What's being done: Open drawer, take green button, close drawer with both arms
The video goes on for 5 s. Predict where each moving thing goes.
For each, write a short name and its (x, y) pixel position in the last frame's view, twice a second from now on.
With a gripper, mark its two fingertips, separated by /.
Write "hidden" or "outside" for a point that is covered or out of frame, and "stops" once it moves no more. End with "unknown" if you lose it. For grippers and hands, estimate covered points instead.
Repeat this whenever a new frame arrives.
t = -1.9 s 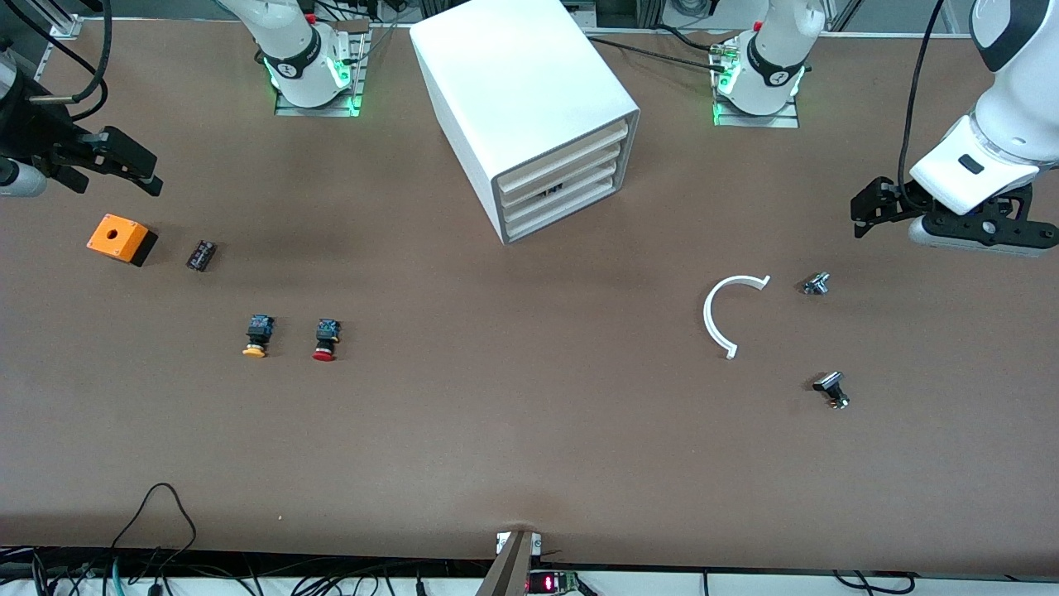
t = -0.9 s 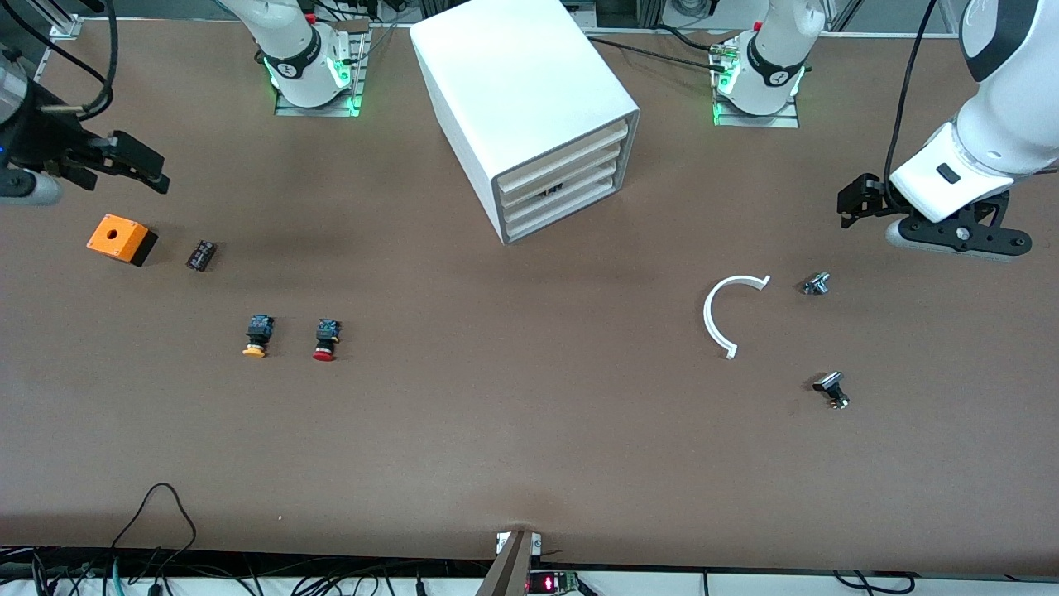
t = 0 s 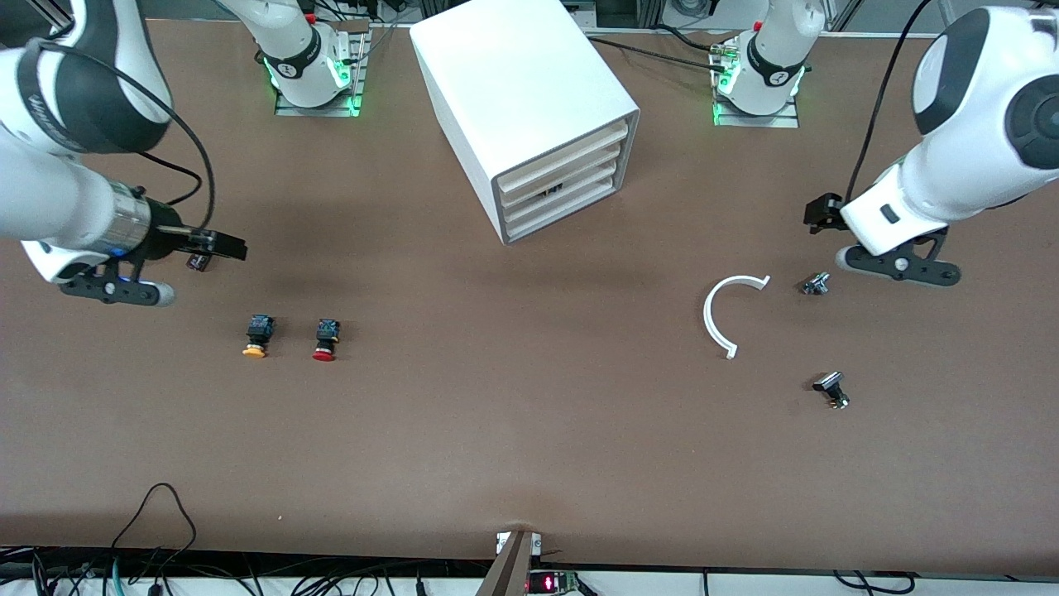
white bottom drawer: (536, 164) (536, 164) (536, 164) (536, 164) (536, 164) (536, 164) (541, 172) (555, 193) (569, 216) (579, 232) (579, 232)
green push button: (548, 195) (548, 195) (548, 195) (548, 195) (548, 195) (548, 195) (552, 206) (560, 230) (575, 256) (584, 275) (584, 275)
robot's left gripper: (813, 228)/(875, 240) (720, 216)/(764, 239) (654, 210)/(672, 238) (611, 192)/(615, 217) (590, 180)/(590, 195) (575, 171)/(576, 182) (584, 189)/(584, 191) (594, 219)/(595, 222) (610, 244)/(611, 246) (622, 259)/(624, 267) (640, 261)/(649, 279)
robot's right gripper: (188, 246)/(242, 254) (256, 262)/(306, 276) (316, 268)/(362, 288) (363, 269)/(404, 293) (400, 274)/(439, 303) (418, 280)/(454, 313) (441, 286)/(475, 323) (483, 278)/(517, 316) (533, 263)/(565, 299) (562, 249)/(594, 282) (572, 248)/(603, 280)

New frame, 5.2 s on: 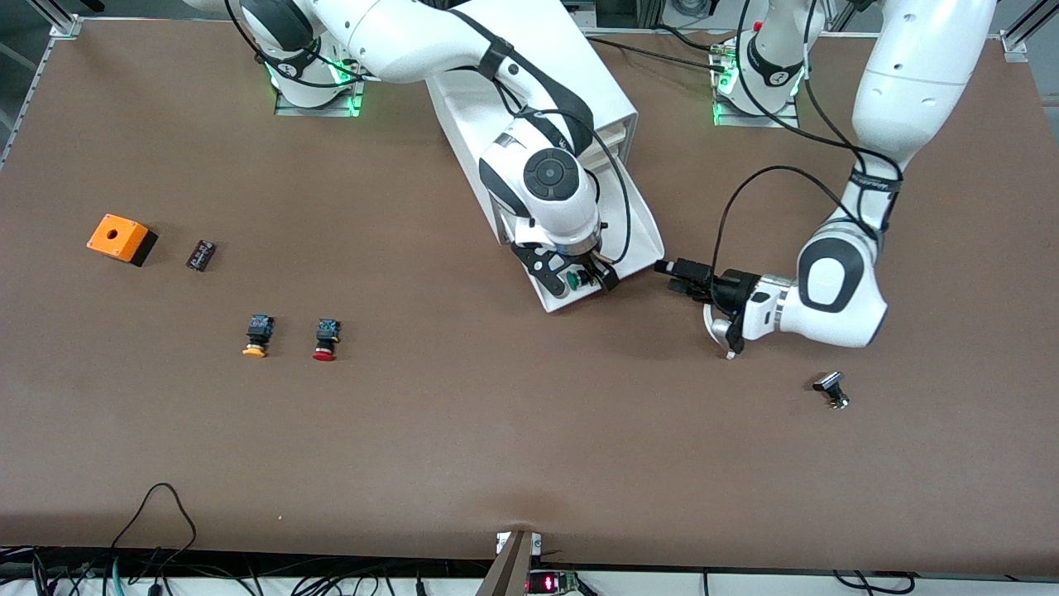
white bottom drawer: (579, 232) (579, 232) (579, 232) (579, 232) (579, 232) (579, 232) (570, 216) (554, 191) (543, 174) (536, 164) (536, 164)
green push button: (584, 275) (584, 275) (583, 273) (554, 282) (465, 320) (379, 344) (369, 333) stops
robot's left gripper: (654, 267)/(667, 284) (688, 287)/(714, 295) (716, 296)/(755, 291) (707, 294)/(751, 281) (648, 322)/(688, 304) (596, 307)/(633, 288) (585, 281)/(622, 264) (575, 252)/(615, 238) (566, 231)/(606, 219) (556, 215)/(596, 205) (554, 207)/(594, 198)
robot's right gripper: (574, 252)/(604, 283) (581, 261)/(605, 285) (588, 262)/(601, 276) (561, 265)/(579, 277) (466, 299)/(489, 302) (384, 329)/(407, 325) (361, 331)/(381, 326) (360, 327)/(381, 323) (318, 351)/(363, 344) (256, 341)/(309, 335) (168, 280)/(227, 277)

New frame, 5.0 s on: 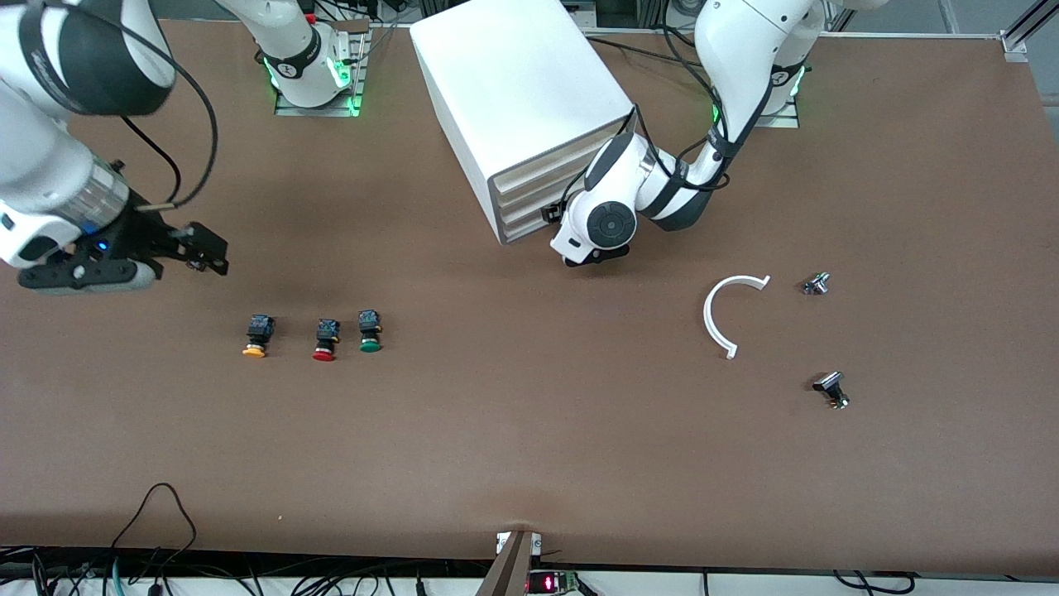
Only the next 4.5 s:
robot's left gripper: (554, 208)/(594, 199) (598, 258)/(643, 250) (684, 319)/(735, 316) (739, 296)/(802, 302) (845, 249)/(914, 254) (870, 234)/(937, 236) (868, 223)/(935, 226) (889, 225)/(956, 225) (867, 209)/(934, 212) (870, 210)/(938, 212)
robot's right gripper: (161, 273)/(222, 269) (121, 195)/(185, 197) (127, 164)/(193, 169) (123, 175)/(190, 178) (102, 200)/(170, 204) stops

